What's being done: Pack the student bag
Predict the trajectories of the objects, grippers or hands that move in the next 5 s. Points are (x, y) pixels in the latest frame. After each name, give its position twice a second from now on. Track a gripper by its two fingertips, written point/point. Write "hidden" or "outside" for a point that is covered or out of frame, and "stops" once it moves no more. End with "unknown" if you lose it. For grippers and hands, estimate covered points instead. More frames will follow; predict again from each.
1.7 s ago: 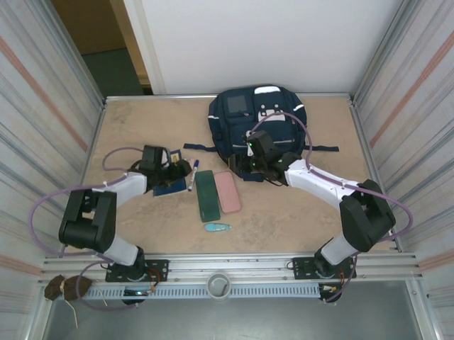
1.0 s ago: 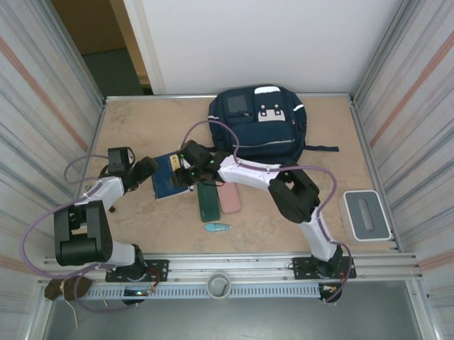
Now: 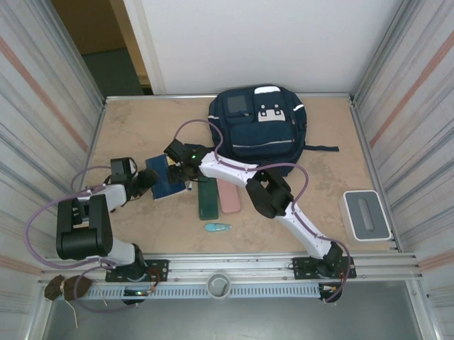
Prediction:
blue book with yellow label: (166, 176) (166, 177) (166, 175) (168, 168) (168, 163) (180, 150) (211, 131) (231, 126) (241, 124) (259, 122) (290, 131)
robot's left gripper: (150, 183)/(157, 177) (150, 183)/(155, 178) (147, 180)/(155, 169) (155, 180)/(161, 166) (159, 171)/(161, 164) (168, 156)/(169, 154) (202, 134)/(203, 134) (223, 129)/(224, 128) (228, 126)/(229, 126) (235, 133)/(239, 131) (244, 137)/(255, 146)
robot's right gripper: (173, 178)/(184, 175) (179, 172)/(180, 172) (177, 168)/(177, 168) (178, 158)/(178, 158) (178, 157)/(178, 157) (193, 157)/(197, 159) (222, 146)/(230, 148) (240, 136)/(245, 138) (251, 132)/(258, 137) (264, 126)/(264, 127) (300, 132)/(300, 133)

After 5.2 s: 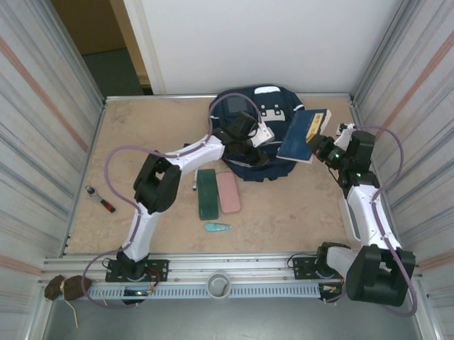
blue book with yellow label: (304, 135) (309, 148) (309, 154) (303, 161) (280, 153) (264, 139) (262, 135) (263, 134) (264, 132) (265, 132) hidden
robot's left gripper: (255, 143)/(265, 158) (256, 145)/(263, 157) (255, 146)/(261, 158) (259, 146)/(260, 147) (254, 118)/(254, 119) (255, 116)/(256, 117) (255, 116)/(256, 116) (256, 115)/(256, 115) (257, 117)/(257, 117) (257, 123)/(259, 124) (238, 125)/(248, 130)
robot's right gripper: (308, 139)/(309, 140) (313, 152)/(314, 152) (313, 156)/(314, 157) (311, 166)/(312, 167) (286, 153)/(287, 154) (270, 136)/(270, 138) (269, 139)/(270, 140) (263, 127)/(264, 129) (266, 132)/(275, 141) (292, 142)/(307, 149) (287, 148)/(304, 152)

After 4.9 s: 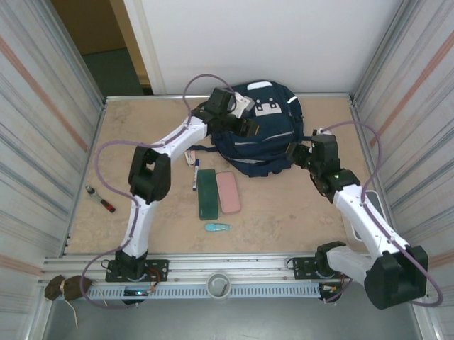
navy backpack: (256, 127) (254, 127) (254, 127) (254, 127) (254, 127) (253, 128) (250, 128) (250, 128) (250, 128) (250, 128) (270, 122)
robot's left gripper: (248, 125)/(256, 129) (189, 139)/(201, 138) (190, 151)/(202, 150) (217, 153)/(230, 154) (225, 156)/(238, 157) (223, 150)/(236, 150) (207, 137)/(220, 136) (183, 143)/(199, 141) (191, 151)/(207, 151) (200, 145)/(216, 145) (246, 149)/(260, 150)
robot's right gripper: (293, 148)/(309, 153) (271, 153)/(289, 155) (286, 146)/(302, 153) (288, 144)/(298, 150) (291, 149)/(293, 150) (280, 154)/(280, 155) (266, 158)/(271, 160) (269, 155)/(282, 159) (281, 146)/(294, 154) (278, 147)/(289, 155) (299, 140)/(310, 150)

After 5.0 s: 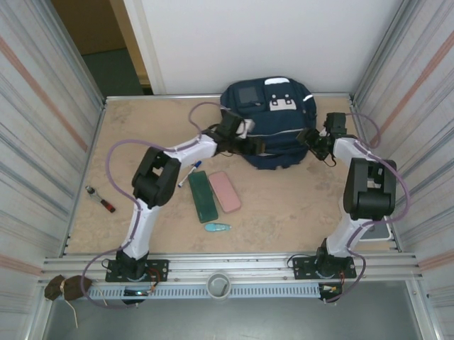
navy backpack: (270, 122) (279, 120) (280, 120) (280, 120) (276, 120) (258, 119) stops
robot's left gripper: (248, 149)/(262, 150) (214, 128)/(228, 127) (224, 130)/(238, 127) (237, 123)/(245, 121) (238, 129)/(239, 129) (229, 137)/(230, 137) (230, 141)/(231, 141) stops
robot's right gripper: (300, 140)/(311, 150) (274, 144)/(287, 149) (276, 152)/(282, 154) (281, 155)/(285, 157) (288, 152)/(292, 154) (284, 136)/(293, 140) (257, 153)/(270, 153) (237, 164)/(249, 161) (236, 162)/(247, 159) (236, 156)/(245, 154) (239, 154)/(241, 154)

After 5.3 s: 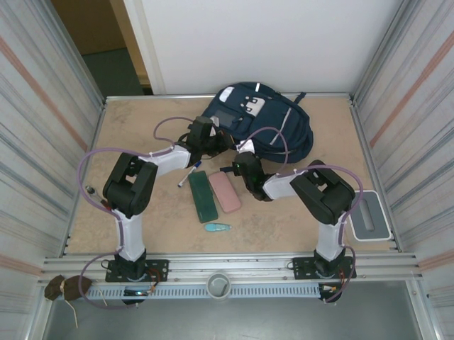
navy backpack: (258, 122) (258, 123) (256, 123) (257, 123) (256, 123) (254, 123) (251, 123) (246, 123) stops
robot's left gripper: (232, 142)/(233, 142) (230, 144)/(231, 144) (226, 142)/(227, 142) (215, 139)/(222, 137) (228, 140)/(236, 150) (247, 150)/(248, 160) (238, 152)/(239, 153) (233, 146)/(236, 157) (253, 154)/(254, 161) (247, 157)/(247, 157) (244, 157)/(245, 167)
robot's right gripper: (242, 154)/(243, 154) (264, 162)/(264, 162) (273, 167)/(274, 167) (267, 166)/(267, 166) (263, 164)/(263, 164) (261, 164)/(261, 164) (275, 165)/(275, 166) (269, 164)/(270, 164) (263, 163)/(263, 163) (272, 163)/(272, 163) (268, 164)/(268, 164)

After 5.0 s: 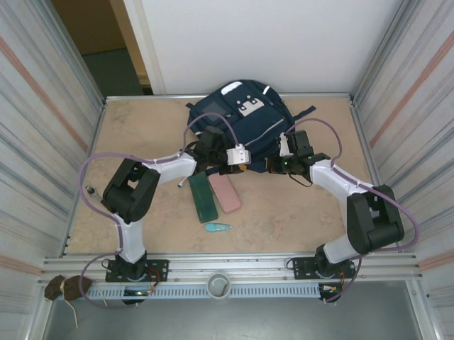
navy backpack: (243, 124) (242, 124) (238, 125) (235, 125) (234, 125) (232, 129) (231, 131) (230, 132) (231, 133) (234, 133) (236, 133)
robot's left gripper: (245, 157)/(246, 167) (256, 161)/(256, 165) (243, 160)/(243, 161) (233, 150)/(235, 164) (254, 154)/(255, 161) (238, 156)/(238, 156) (225, 150)/(228, 160) (254, 148)/(256, 161) (253, 156)/(253, 157) (242, 148)/(243, 149) (242, 146)/(242, 147)
robot's right gripper: (268, 164)/(268, 164) (268, 164)/(268, 164) (279, 160)/(279, 160) (268, 159)/(268, 159) (266, 160)/(266, 160) (275, 155)/(275, 155) (271, 156)/(271, 156) (266, 157)/(266, 157) (273, 154)/(273, 154) (282, 144)/(282, 144) (286, 142)/(292, 145)

